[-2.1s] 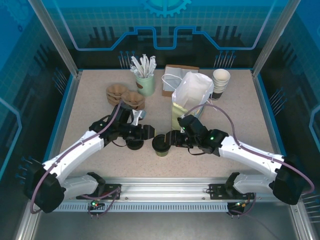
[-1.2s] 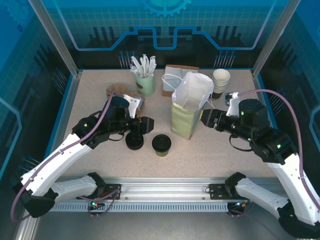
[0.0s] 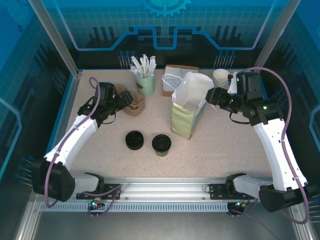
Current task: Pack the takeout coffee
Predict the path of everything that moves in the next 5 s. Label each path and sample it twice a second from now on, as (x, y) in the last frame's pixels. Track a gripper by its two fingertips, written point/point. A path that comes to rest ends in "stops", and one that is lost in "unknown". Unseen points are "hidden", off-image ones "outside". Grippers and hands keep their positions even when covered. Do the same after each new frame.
brown pulp cup carrier: (126, 95) (126, 95) (126, 93) (123, 90) (113, 71) (149, 64) (171, 69) (177, 74) (178, 74) (183, 78) (173, 95)
robot's left gripper: (115, 105)/(129, 98) (123, 107)/(130, 99) (128, 103)/(129, 101) (127, 99)/(127, 98) (114, 85)/(114, 85) (143, 79)/(143, 79) (160, 89)/(160, 89) (163, 93)/(163, 93) (166, 92)/(167, 95) (154, 87)/(161, 96) (148, 90)/(157, 101)
robot's right gripper: (208, 96)/(219, 100) (208, 98)/(218, 103) (209, 99)/(219, 103) (209, 99)/(219, 103) (207, 92)/(216, 95) (202, 86)/(207, 84) (194, 97)/(197, 92) (191, 99)/(192, 95) (191, 95)/(191, 95) (194, 95)/(194, 95) (184, 106)/(184, 106)

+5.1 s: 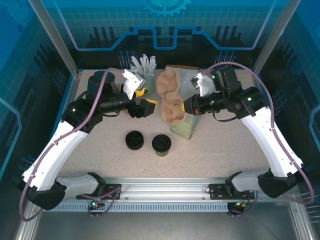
brown pulp cup carrier: (171, 97) (159, 105) (158, 108) (158, 109) (158, 110) (159, 110) (160, 109) (160, 108) (161, 107) (161, 106) (162, 104)
robot's left gripper: (148, 92)/(157, 103) (149, 97)/(157, 109) (156, 102)/(161, 112) (158, 104)/(163, 114) (159, 106)/(162, 115) (159, 107)/(162, 114) (160, 109)/(163, 114) (159, 106)/(162, 111) (160, 106)/(163, 111) (160, 105)/(163, 109) (161, 102)/(163, 107)
robot's right gripper: (182, 108)/(182, 108) (171, 116)/(171, 116) (170, 117)/(170, 117) (170, 118)/(170, 118) (170, 119)/(170, 119) (170, 119)/(172, 118) (191, 108)/(199, 108) (206, 99)/(219, 102) (207, 98)/(218, 101) (202, 99)/(210, 102) (205, 102)/(205, 102)

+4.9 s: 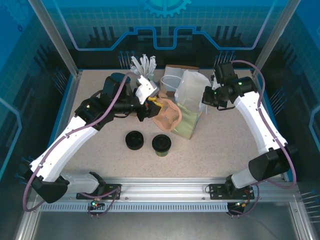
brown pulp cup carrier: (162, 104) (165, 104) (174, 108) (180, 112) (183, 115) (184, 116) (185, 117) (186, 117) (188, 118) (189, 118) (193, 120)
light green paper bag: (191, 104) (196, 109) (193, 114) (190, 119) (190, 122) (190, 124) (190, 125) (190, 125) (191, 125) (191, 125) (194, 125)
robot's left gripper: (160, 102)/(163, 107) (164, 102)/(166, 107) (173, 103)/(175, 108) (180, 109)/(182, 114) (183, 113)/(185, 118) (184, 115)/(186, 120) (185, 117)/(186, 122) (186, 118)/(188, 123) (188, 120)/(190, 124) (190, 122)/(192, 126) (194, 124)/(195, 129)
robot's right gripper: (205, 102)/(205, 102) (210, 104)/(210, 104) (207, 110)/(207, 110) (204, 114)/(204, 114) (203, 117)/(203, 117) (203, 119)/(203, 119) (202, 120)/(202, 120) (202, 120)/(202, 120) (200, 120)/(200, 120) (204, 119)/(204, 119) (208, 119)/(208, 119)

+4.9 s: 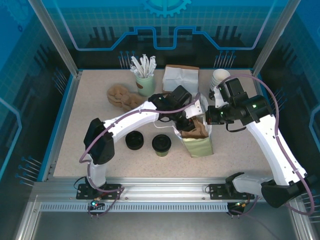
brown pulp cup carrier: (192, 119) (196, 122) (198, 123) (198, 124) (198, 123) (195, 123) (195, 123) (196, 124) (194, 125) (197, 124) (199, 123)
light green paper bag: (194, 125) (197, 125) (199, 125) (199, 125) (198, 123) (195, 118) (194, 116) (195, 117) (196, 118) (200, 118) (203, 118)
robot's left gripper: (192, 123)/(194, 128) (197, 124)/(199, 130) (198, 120)/(202, 133) (198, 115)/(202, 131) (196, 105)/(203, 122) (179, 88)/(193, 100) (175, 100)/(186, 104) (180, 105)/(181, 105) (183, 105)/(184, 105) (188, 106)/(188, 106) (189, 109)/(190, 109)
robot's right gripper: (208, 118)/(208, 118) (212, 119)/(212, 119) (214, 120)/(214, 120) (214, 119)/(214, 119) (212, 118)/(212, 118) (211, 114)/(211, 114) (209, 113)/(209, 113) (209, 113)/(212, 115) (219, 107)/(228, 111) (216, 110)/(224, 114) (221, 113)/(221, 113)

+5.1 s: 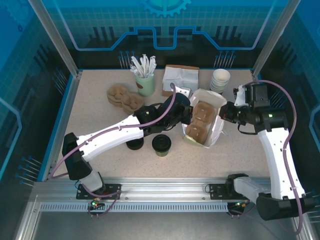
brown pulp cup carrier: (200, 122) (207, 123) (208, 123) (205, 124) (202, 125) (198, 125) (198, 127) (198, 128) stops
light green paper bag: (204, 118) (204, 119) (205, 118) (203, 119) (201, 120) (198, 121) (197, 122) (196, 122) stops
robot's left gripper: (189, 109)/(189, 109) (185, 107)/(193, 109) (188, 104)/(199, 108) (201, 115)/(207, 117) (200, 121)/(204, 122) (199, 126)/(203, 128) (197, 128)/(201, 130) (193, 133)/(198, 135) (193, 136)/(198, 137) (194, 137)/(199, 138) (193, 134)/(198, 136)
robot's right gripper: (221, 112)/(221, 112) (222, 112)/(222, 112) (222, 112)/(222, 112) (222, 111)/(222, 111) (219, 112)/(219, 112) (216, 114)/(216, 114) (214, 115)/(214, 115) (213, 115)/(213, 115) (211, 115)/(211, 115) stops

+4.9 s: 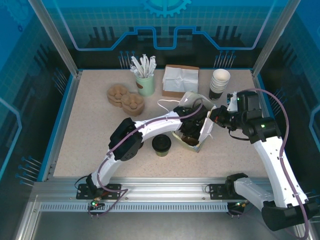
robot's left gripper: (193, 135)/(198, 137) (191, 136)/(197, 138) (192, 136)/(198, 138) (191, 125)/(198, 126) (191, 122)/(198, 123) (188, 109)/(196, 111) (181, 105)/(189, 107) (174, 103)/(183, 105) (167, 100)/(176, 101) (158, 99)/(170, 99) (141, 106)/(160, 109)
robot's right gripper: (210, 115)/(210, 115) (210, 116)/(210, 116) (210, 115)/(210, 115) (212, 113)/(212, 113) (212, 114)/(212, 114) (215, 114)/(215, 114) (214, 115)/(214, 115) (211, 111)/(211, 111) (209, 107)/(209, 107) (208, 99)/(211, 102) (210, 95)/(218, 99)

